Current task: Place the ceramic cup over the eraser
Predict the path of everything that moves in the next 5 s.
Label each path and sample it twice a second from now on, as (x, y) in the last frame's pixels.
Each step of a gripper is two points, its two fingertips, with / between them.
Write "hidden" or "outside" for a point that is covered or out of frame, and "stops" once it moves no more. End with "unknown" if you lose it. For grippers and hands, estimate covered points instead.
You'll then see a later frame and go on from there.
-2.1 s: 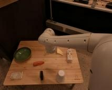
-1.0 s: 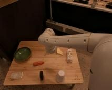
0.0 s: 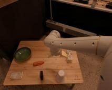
robot's right gripper: (64, 58)/(49, 58) (67, 60)/(51, 60) (70, 63)/(54, 63) (71, 66)/(55, 66) (71, 68)/(55, 69) (72, 69)/(55, 70) (72, 70)/(55, 71) (72, 71)/(55, 73) (72, 71)/(56, 73) stops

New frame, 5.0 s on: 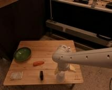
white ceramic cup: (61, 76) (61, 76) (61, 76) (61, 76) (61, 76) (61, 76) (61, 76) (61, 75) (61, 75) (61, 74) (61, 74)
robot's right gripper: (72, 72)/(56, 74) (72, 72)/(55, 74) (71, 72)/(55, 74) (70, 73)/(54, 75) (70, 74)/(54, 75) (69, 74)/(53, 75) (67, 75)/(52, 76) (66, 75)/(51, 77) (66, 74)/(50, 76) (66, 74)/(51, 76) (64, 75)/(53, 76)

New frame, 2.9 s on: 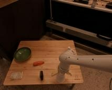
white ceramic cup: (61, 76) (61, 76) (61, 75) (61, 74) (61, 74) (60, 73) (60, 73) (60, 72) (60, 71) (60, 71) (60, 70)
robot's right gripper: (68, 75)/(52, 76) (66, 75)/(51, 77) (66, 74)/(50, 77) (66, 74)/(51, 76) (65, 75)/(52, 76) (62, 76)/(56, 76) (60, 76)/(59, 76) (60, 75)/(59, 75) (60, 74)/(59, 74) (60, 72)/(59, 72) (60, 69)/(58, 69)

